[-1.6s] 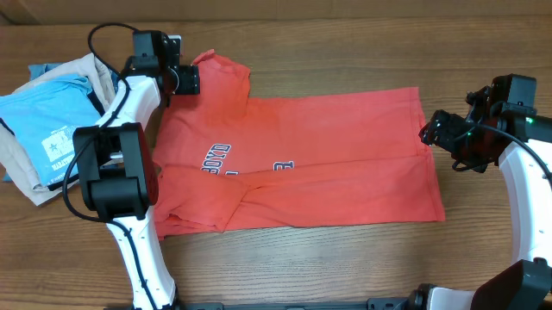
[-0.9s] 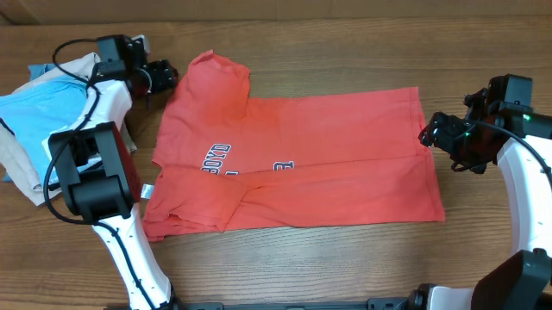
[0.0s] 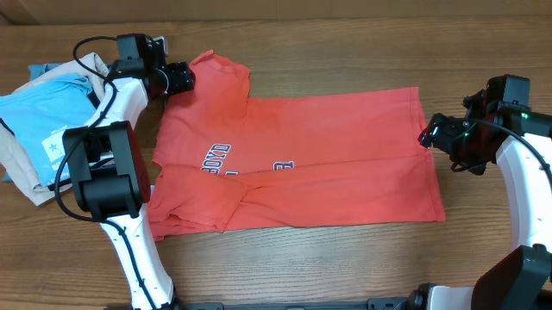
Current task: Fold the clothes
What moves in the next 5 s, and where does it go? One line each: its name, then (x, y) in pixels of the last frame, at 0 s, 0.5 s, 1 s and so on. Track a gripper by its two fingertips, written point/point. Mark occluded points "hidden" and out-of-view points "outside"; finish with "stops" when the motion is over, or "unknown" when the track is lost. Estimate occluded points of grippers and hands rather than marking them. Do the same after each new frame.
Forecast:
red t-shirt: (289, 158) (289, 158) (289, 158) (289, 158) (289, 158) (289, 158) (289, 158) (289, 158) (289, 163) (290, 175) (290, 184)
robot's left gripper: (170, 83)/(193, 76) (175, 86)/(191, 81) (191, 89)/(192, 89) (192, 98)/(192, 98) (193, 100)/(193, 100) (193, 102)/(194, 102) (193, 102)/(194, 102) (193, 101)/(193, 101) (182, 84)/(182, 84) (166, 125)/(166, 125) (161, 155)/(162, 155)
robot's right gripper: (419, 139)/(453, 157) (420, 139)/(453, 157) (421, 136)/(454, 153) (417, 107)/(445, 120) (400, 91)/(428, 100) (401, 88)/(420, 93) (411, 95)/(412, 95) (415, 99)/(416, 99) (430, 95)/(431, 95) (446, 136)/(446, 136) (448, 157)/(448, 157)

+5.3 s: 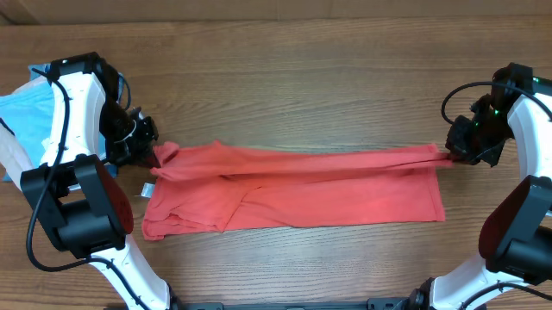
red t-shirt: (292, 188) (292, 191) (292, 191) (292, 191) (292, 191) (292, 191) (295, 189) (308, 186) (327, 185) (305, 186) (299, 186)
robot's left gripper: (159, 168)/(159, 168) (152, 193)/(152, 193) (161, 216)/(161, 215) (152, 219)/(160, 215) (159, 209)/(167, 205) (171, 197)/(181, 193) (172, 195)/(181, 191) (170, 162)/(179, 158) (176, 160)/(185, 156) stops
robot's right gripper: (450, 159)/(451, 160) (450, 161)/(452, 162) (447, 170)/(449, 171) (446, 181)/(454, 184) (438, 181)/(455, 190) (423, 186)/(441, 196) (423, 189)/(424, 189) (454, 161)/(455, 162) (456, 146)/(457, 147) (369, 152)/(371, 152) (344, 167)/(345, 167)

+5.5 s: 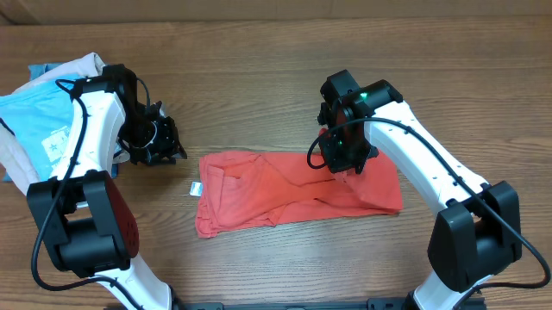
red t-shirt: (297, 187) (296, 187) (296, 188) (294, 187) (289, 186) (285, 185) (219, 159) (228, 161) (241, 169) (245, 174) (244, 173)
robot's left gripper: (176, 162)/(186, 157) (176, 162)/(186, 157) (176, 162)/(186, 157) (180, 176)/(197, 169) (201, 199)/(218, 196) (210, 195)/(210, 195) (135, 130)/(137, 130) (201, 130)/(202, 130) (239, 150)/(240, 150) (251, 158)/(258, 158) (252, 167)/(264, 168)
robot's right gripper: (338, 168)/(339, 167) (335, 170)/(336, 169) (319, 179)/(332, 173) (331, 167)/(346, 162) (355, 157)/(370, 155) (356, 156)/(372, 154) (376, 148)/(392, 148) stops

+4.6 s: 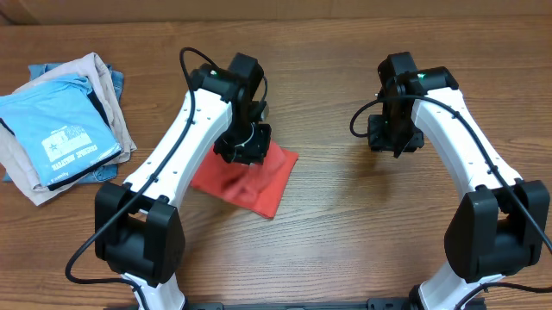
red t-shirt: (246, 175) (244, 173) (241, 171) (239, 171) (241, 183) (243, 197) (244, 199) (246, 202) (246, 203) (246, 204) (246, 198)
robot's left gripper: (251, 162)/(261, 162) (251, 165)/(263, 166) (239, 112)/(255, 113) (208, 113)/(224, 114) (195, 159)/(209, 160) (192, 208)/(203, 207) (192, 179)/(212, 177) (206, 186)/(227, 182) (207, 195)/(227, 191) stops
robot's right gripper: (376, 149)/(393, 150) (376, 149)/(393, 150) (338, 156)/(353, 157) (287, 178)/(300, 174) (277, 195)/(290, 193) (295, 157)/(308, 156) (297, 169)/(313, 163) (262, 190)/(278, 177) (271, 189)/(286, 175) (266, 197)/(282, 183) (288, 169)/(307, 155)

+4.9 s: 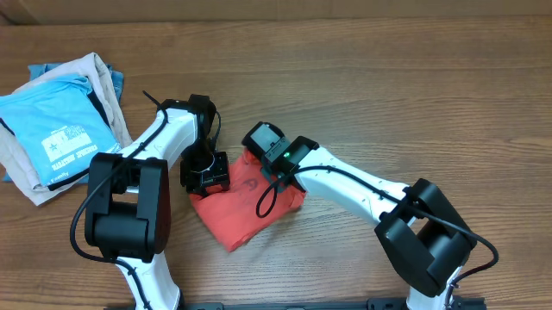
robot's right gripper: (281, 172)/(300, 158) (317, 157)/(338, 146) (299, 182)/(322, 167) (287, 206)/(308, 190) (274, 207)/(292, 186) (292, 196)/(311, 177) (304, 190)/(326, 172) (307, 195)/(329, 177) (321, 195)/(344, 178) (301, 160)/(330, 142) (260, 168)/(282, 146)

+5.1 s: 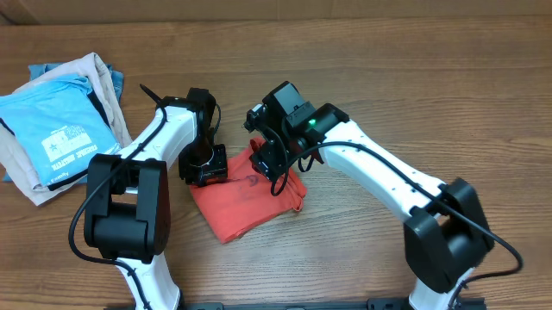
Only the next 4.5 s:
robot's right gripper: (257, 169)/(278, 147) (264, 149)/(264, 149) (282, 154)/(282, 153) (297, 154)/(307, 149) (304, 159)/(316, 152) (294, 195)/(306, 186) (294, 207)/(302, 200) (313, 192)/(314, 191) (327, 174)/(331, 172) (311, 182)/(318, 178)

